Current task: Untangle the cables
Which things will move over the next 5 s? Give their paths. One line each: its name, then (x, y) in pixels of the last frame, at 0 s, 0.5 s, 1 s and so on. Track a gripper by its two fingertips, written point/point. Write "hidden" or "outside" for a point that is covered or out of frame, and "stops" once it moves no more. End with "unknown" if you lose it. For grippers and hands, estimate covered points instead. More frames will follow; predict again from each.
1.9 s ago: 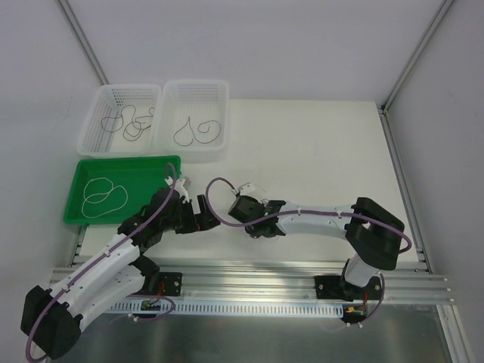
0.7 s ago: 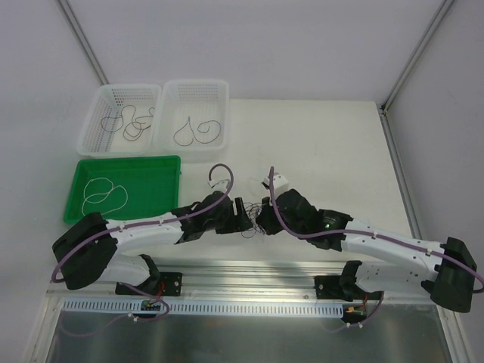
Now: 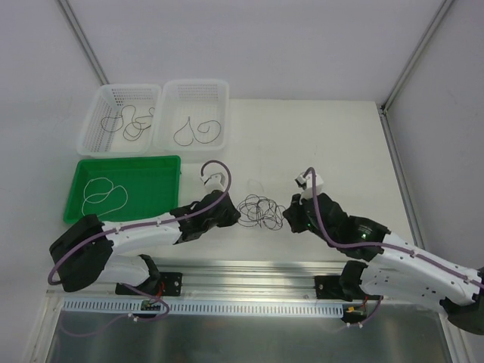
thin black cable: (257, 211) (242, 211) (235, 210) (228, 208) (229, 206) (231, 208) (225, 205) (219, 200) (224, 193) (222, 192) (208, 189)
knotted dark brown cable: (265, 213) (278, 211) (286, 212) (293, 213) (299, 211) (305, 211) (306, 211) hidden (306, 211) (306, 211) hidden
thin white cable: (259, 206) (259, 212) (269, 217) (279, 222) (292, 225) (304, 223) stops
robot's left gripper: (239, 213)/(240, 213) (209, 206)/(209, 206) (207, 214)/(207, 214) (210, 212)/(210, 212) (217, 204)/(218, 204) (222, 206)/(222, 206) (219, 203)/(220, 203) (204, 201)/(205, 201) (213, 194)/(214, 194) (214, 193)/(215, 193) (201, 190)/(202, 190)
robot's right gripper: (284, 212)/(284, 212) (332, 206)/(332, 206) (372, 174)/(372, 174) (339, 164)/(339, 164) (283, 215)/(298, 209) (237, 238)/(248, 229) (238, 231)/(238, 231) (280, 209)/(284, 208) (239, 229)/(252, 214) (223, 219)/(226, 214) (270, 211)/(270, 211)

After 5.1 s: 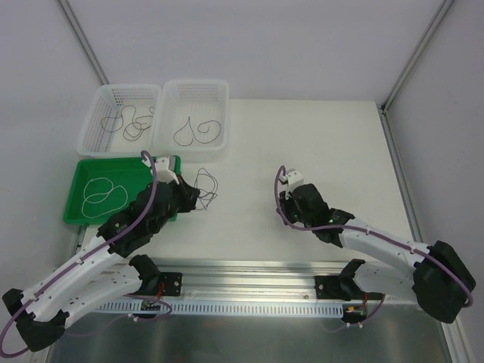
thin black cable: (205, 189) (218, 193) (230, 199) (234, 201) (238, 205) (245, 211) (223, 178) (214, 128) (206, 90) (210, 117) (207, 131)
robot's left gripper: (198, 190)/(199, 190) (207, 191)/(207, 191) (221, 196)/(222, 196) (225, 199)/(225, 199) (218, 199)/(218, 199) (213, 193)/(214, 193) (208, 150)/(209, 151) (197, 74)/(198, 74) (168, 12)/(169, 12) (184, 68)/(185, 68) (185, 115)/(210, 111)
robot's right gripper: (277, 209)/(277, 209) (268, 212)/(285, 204) (250, 200)/(265, 195) (239, 198)/(249, 196) (258, 197)/(258, 197) (271, 186)/(271, 186) (267, 194)/(287, 187) (283, 208)/(308, 198) (294, 217)/(319, 207) (294, 222)/(318, 212) (293, 223)/(318, 213)

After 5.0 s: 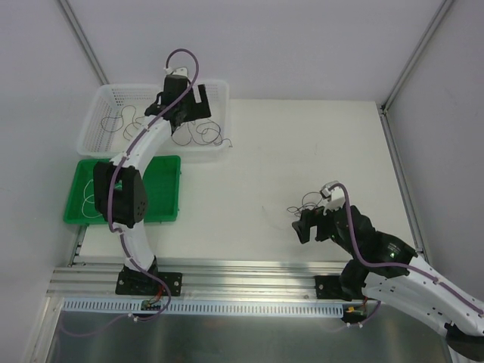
robot's left gripper: (185, 115)/(210, 111) (215, 145)/(238, 139) (221, 147)/(239, 141) (228, 147)/(238, 143) (229, 145)/(233, 143) (226, 150)/(227, 149) (220, 150)/(235, 147) (181, 151)/(210, 147) (155, 182)/(183, 180) (144, 180)/(174, 177) (143, 180)/(173, 177)
robot's right gripper: (293, 223)/(318, 213) (297, 225)/(321, 215) (291, 225)/(314, 215) (291, 225)/(314, 214) (292, 227)/(315, 216) (294, 228)/(316, 217) (289, 226)/(311, 214) (259, 189)/(279, 179) (228, 156)/(241, 148) (224, 142)/(234, 137) (224, 145)/(230, 141)

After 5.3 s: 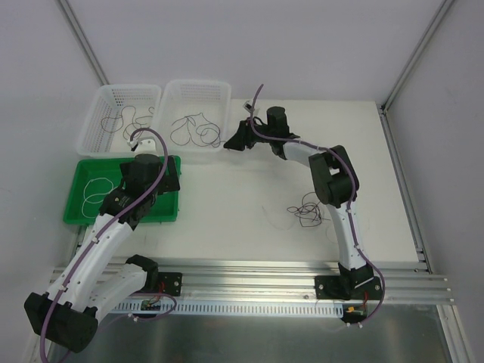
robot's right gripper: (224, 146)/(229, 143) (226, 152)/(228, 151) (226, 152)/(228, 150) (228, 152)/(233, 149) (224, 144)/(229, 140) (221, 148)/(224, 146) (223, 148)/(223, 148) (225, 155)/(225, 155) (217, 138)/(217, 138) (209, 109)/(212, 109) (210, 124)/(221, 123)

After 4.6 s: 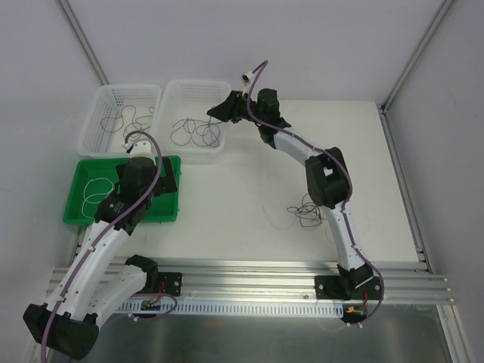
knotted dark brown cable: (307, 211) (307, 211) (307, 211) (307, 211) (306, 211) (297, 208) (285, 209) (281, 209) (288, 207) (323, 190) (313, 200)
thin white cable: (304, 223) (304, 223) (304, 223) (304, 223) (303, 223) (298, 219) (289, 217) (285, 216) (289, 214) (298, 205) (283, 202)
robot's left gripper: (141, 180)/(170, 176) (141, 181)/(171, 177) (145, 181)/(174, 178) (160, 183)/(188, 183) (164, 185)/(191, 185) (191, 196)/(215, 197) (223, 212)/(246, 208) (236, 200)/(252, 197) (232, 197)/(232, 197) (197, 169)/(198, 169) (160, 152)/(160, 151)
robot's right gripper: (208, 112)/(214, 111) (210, 125)/(221, 123) (242, 145)/(260, 141) (296, 194)/(322, 191) (308, 214)/(323, 213) (304, 209)/(304, 209) (290, 208)/(290, 208) (284, 210)/(284, 210) (296, 209)/(296, 209) (336, 197)/(336, 197) (338, 197)/(347, 199)

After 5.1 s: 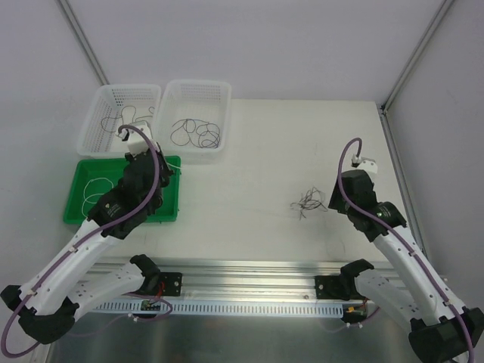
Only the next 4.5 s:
knotted dark brown cable: (310, 202) (254, 211) (254, 212) (302, 175) (358, 133) (360, 139) (330, 167) (305, 190) stops
thin white cable: (280, 202) (265, 214) (265, 214) (276, 195) (289, 172) (291, 171) (289, 193) (289, 211) (296, 209) (300, 209)
robot's left gripper: (158, 151)/(159, 151) (188, 159)/(188, 159) (201, 182)/(202, 182) (178, 181)/(179, 181) (159, 179)/(160, 179) (160, 189)/(160, 189) (211, 195)/(212, 196) (201, 212)/(224, 215) (251, 207)/(270, 221) (284, 210)/(293, 218)
robot's right gripper: (336, 198)/(350, 201) (292, 201)/(310, 201) (252, 214)/(268, 207) (280, 193)/(280, 193) (378, 123)/(378, 123) (408, 93)/(408, 93) (330, 151)/(330, 151) (313, 180)/(313, 180) stops

